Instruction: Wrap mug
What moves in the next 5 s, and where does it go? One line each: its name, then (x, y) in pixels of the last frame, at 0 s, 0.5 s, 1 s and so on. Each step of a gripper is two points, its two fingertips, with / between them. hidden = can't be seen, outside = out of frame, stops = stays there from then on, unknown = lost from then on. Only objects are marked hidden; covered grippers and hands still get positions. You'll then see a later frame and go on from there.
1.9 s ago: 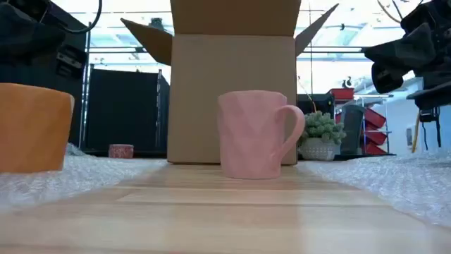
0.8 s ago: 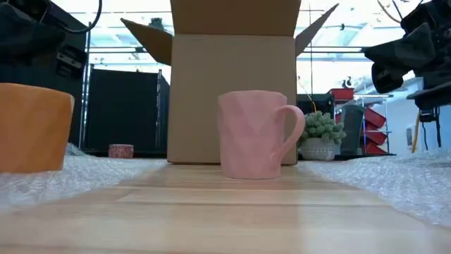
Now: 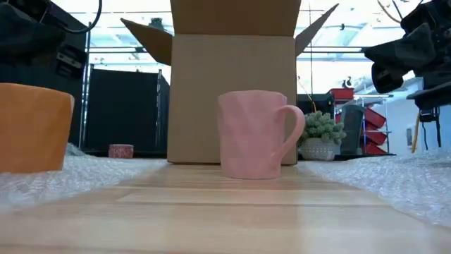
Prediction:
pink mug: (255, 134) (255, 134) (255, 134) (255, 134) (255, 134) (255, 134) (255, 134) (264, 130) (328, 91) (400, 96) (432, 129)
left gripper: (65, 35)/(48, 62) (82, 37)/(60, 66) (99, 39)/(72, 71) (110, 41)/(79, 74) (111, 43)/(78, 75) (112, 45)/(78, 76) (113, 47)/(78, 76) (113, 47)/(78, 76) (113, 45)/(78, 75) (115, 48)/(79, 76) (118, 51)/(81, 77)
right gripper: (364, 52)/(381, 92) (356, 48)/(378, 91) (348, 45)/(375, 90) (332, 49)/(360, 91) (305, 66)/(327, 95) (277, 83)/(293, 100) (254, 92)/(272, 103) (259, 111)/(271, 117) (322, 87)/(326, 90) (395, 93)/(393, 97) (431, 129)/(424, 131)

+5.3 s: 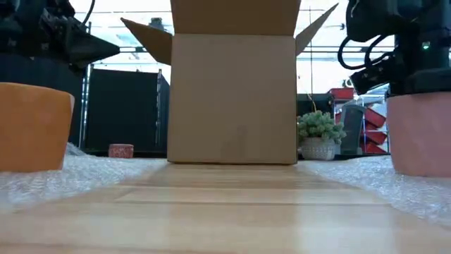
bubble wrap sheet: (398, 178) (398, 178) (398, 178) (398, 178) (399, 178) (400, 178) (402, 165) (398, 116) (393, 115) (395, 126) (392, 127)
left gripper: (119, 50)/(81, 77) (119, 50)/(81, 77) (119, 50)/(81, 77) (118, 49)/(82, 77) (117, 53)/(81, 78) (117, 56)/(80, 78) (117, 56)/(80, 78) (116, 55)/(81, 79) (115, 52)/(85, 83) (127, 44)/(92, 74) (133, 42)/(97, 72)
right gripper: (430, 135)/(423, 137) (418, 93)/(411, 92) outside outside outside outside outside (430, 81)/(436, 83) (404, 54)/(412, 55) (402, 87)/(406, 89) (382, 89)/(387, 90)

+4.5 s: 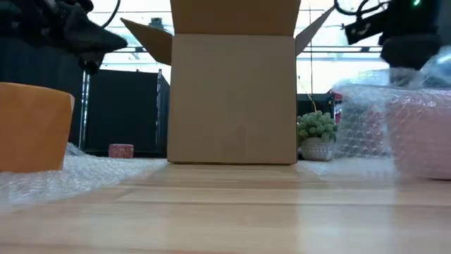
bubble wrap sheet: (395, 126) (392, 127) (390, 129) (389, 130) (389, 131) (390, 132) (393, 135) (395, 137) (395, 138) (396, 138) (400, 139)
left gripper: (127, 44)/(92, 74) (133, 42)/(97, 72) (139, 40)/(102, 70) stops
right gripper: (402, 87)/(406, 89) (382, 89)/(387, 90) (362, 90)/(367, 91) (373, 83)/(378, 82) (400, 78)/(404, 74) (401, 102)/(406, 98) (402, 128)/(403, 122) (404, 140)/(402, 134) (406, 142)/(403, 136) (407, 145)/(405, 138) (420, 143)/(413, 137)

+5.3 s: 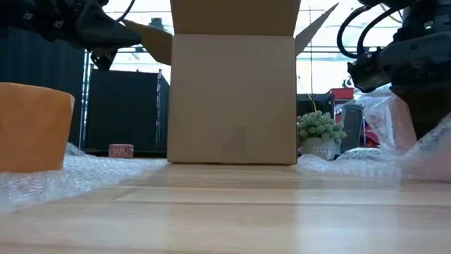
pink mug: (433, 138) (433, 138) (433, 136) (433, 136) (429, 136) (421, 136) stops
bubble wrap sheet: (400, 139) (400, 135) (397, 129) (396, 127) (391, 125) (383, 124) (382, 123) (382, 122) (382, 119) (383, 120) (383, 130)
left gripper: (141, 40)/(105, 70) (141, 40)/(105, 70) (141, 40)/(105, 70) (141, 40)/(105, 70) (141, 40)/(105, 70) (145, 21)/(110, 57) (177, 31)/(135, 56) (231, 38)/(182, 46) (256, 48)/(205, 51) (262, 49)/(210, 53) (262, 49)/(210, 53)
right gripper: (423, 145)/(416, 138) (419, 140)/(416, 131) (409, 121)/(421, 114) (405, 107)/(433, 105) (390, 98)/(429, 100) (375, 95)/(422, 99) (379, 93)/(424, 97) (382, 88)/(425, 94) (388, 75)/(430, 83) (395, 73)/(430, 82) (393, 108)/(415, 109)

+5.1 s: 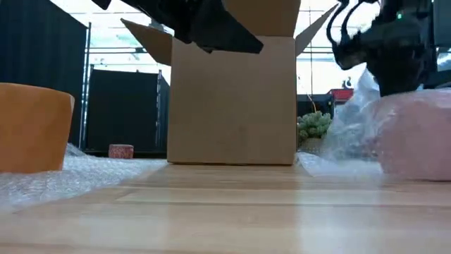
pink mug: (417, 136) (413, 136) (408, 134) (392, 126) (390, 125) (390, 125) (394, 125) (397, 127) (399, 130) stops
bubble wrap sheet: (383, 133) (382, 137) (377, 135) (363, 129) (361, 129) (361, 129) (362, 129) stops
left gripper: (262, 49)/(210, 53) (261, 48)/(211, 53) (261, 44)/(213, 53) (263, 42)/(214, 52) (273, 28)/(219, 47) (316, 35)/(246, 59) (359, 50)/(274, 74) (358, 65)/(275, 84) (357, 72)/(279, 93) (360, 69)/(285, 99) (361, 69)/(285, 100)
right gripper: (392, 116)/(412, 116) (389, 135)/(399, 135) (391, 129)/(397, 129) (389, 107)/(391, 110) (386, 108)/(389, 111) (387, 109)/(389, 111) (391, 109)/(394, 111) (394, 109)/(397, 112) (395, 104)/(398, 107) (391, 90)/(392, 95) (379, 64)/(370, 68)

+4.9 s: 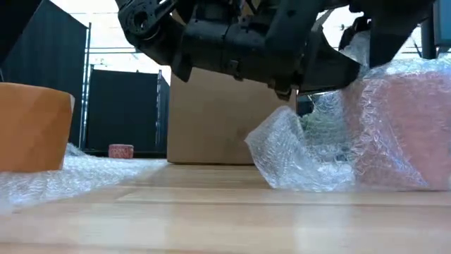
pink mug: (402, 131) (402, 131) (403, 131) (405, 131) (407, 131) (408, 131) (412, 130) (415, 130) (416, 130) (418, 129) (420, 128)
left gripper: (360, 69)/(285, 99) (364, 69)/(286, 100) (363, 68)/(284, 96) (359, 68)/(279, 90) (355, 68)/(275, 84) (364, 43)/(279, 71) (370, 53)/(292, 85) (380, 50)/(298, 87) (389, 36)/(300, 77) (371, 53)/(296, 84) (376, 68)/(295, 95)
right gripper: (376, 68)/(366, 72) (391, 50)/(386, 50) (400, 58)/(396, 57) (406, 83)/(401, 83) (412, 108)/(407, 109) (415, 119)/(410, 120) (420, 118)/(415, 119) (424, 104)/(418, 106) (427, 89)/(420, 92) (420, 86)/(412, 89) (403, 69)/(392, 71)

